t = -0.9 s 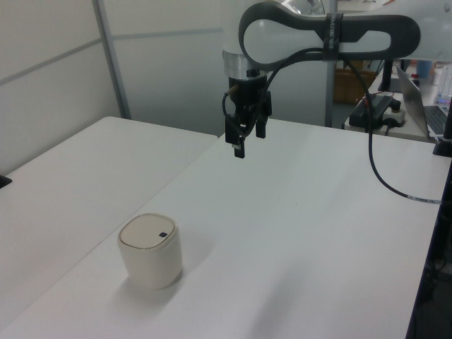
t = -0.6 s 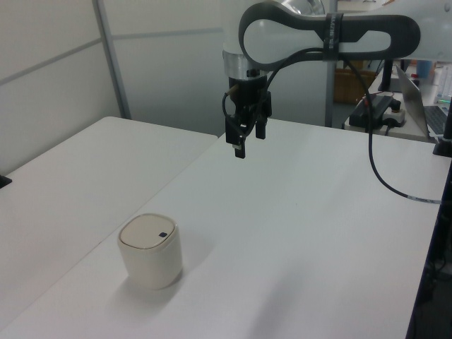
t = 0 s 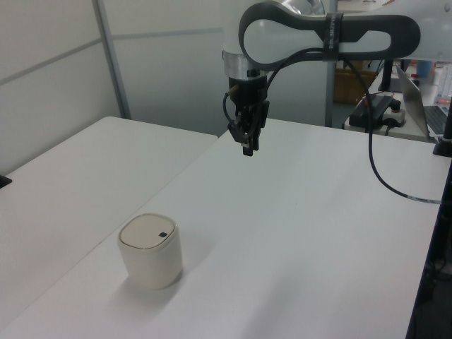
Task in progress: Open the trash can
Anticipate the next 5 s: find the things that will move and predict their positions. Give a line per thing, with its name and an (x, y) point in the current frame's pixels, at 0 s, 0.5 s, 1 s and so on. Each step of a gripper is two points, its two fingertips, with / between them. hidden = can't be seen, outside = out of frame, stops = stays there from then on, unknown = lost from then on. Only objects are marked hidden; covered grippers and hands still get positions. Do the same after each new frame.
small cream trash can: (150, 251) (150, 251) (150, 251) (150, 251) (150, 251) (150, 250) (147, 246) (145, 241) stops
gripper: (255, 150)/(248, 157) (248, 157)/(248, 157) (212, 183)/(212, 184) (174, 203)/(174, 204) (160, 224)/(159, 224) (156, 230)/(156, 231) (147, 211)/(146, 212) (178, 166)/(177, 167) (232, 146)/(230, 148) (250, 148)/(248, 151) (263, 141)/(255, 151)

